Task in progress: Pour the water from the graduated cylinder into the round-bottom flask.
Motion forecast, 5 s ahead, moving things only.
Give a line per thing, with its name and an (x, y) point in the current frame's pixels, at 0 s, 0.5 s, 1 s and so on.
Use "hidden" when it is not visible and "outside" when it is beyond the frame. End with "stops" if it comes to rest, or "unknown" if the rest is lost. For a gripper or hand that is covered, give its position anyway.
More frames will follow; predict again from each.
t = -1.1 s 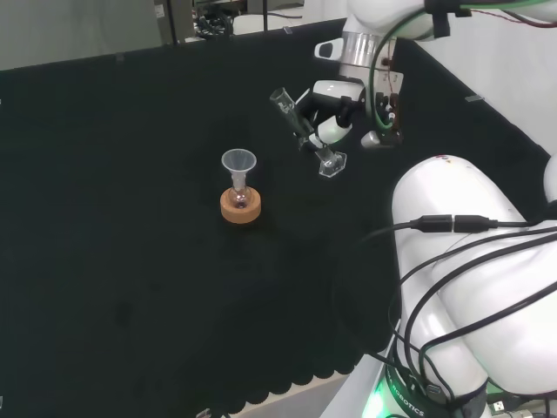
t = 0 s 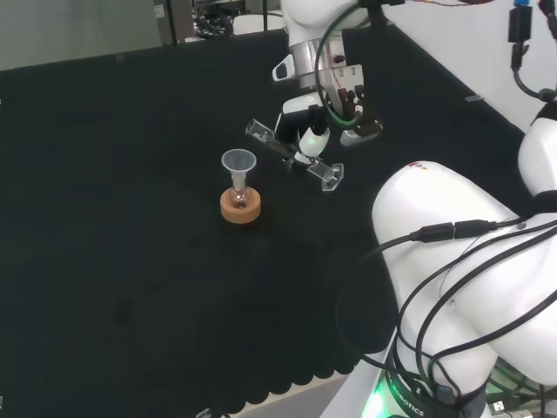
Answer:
robot's hand: (291, 167) (301, 170) (298, 172) (300, 174) (302, 174) (300, 171) stops

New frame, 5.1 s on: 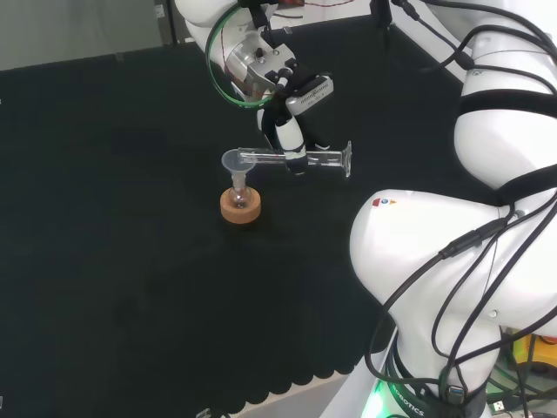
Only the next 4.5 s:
clear glass graduated cylinder: (295, 158) (297, 156) (297, 153) (297, 152) (297, 151) (297, 150) (298, 149) (298, 145) (297, 137) (296, 132)
robot's hand: (299, 169) (301, 167) (303, 164) (304, 163) (303, 162) (302, 162) (301, 161) (303, 158) (294, 148) (294, 142)

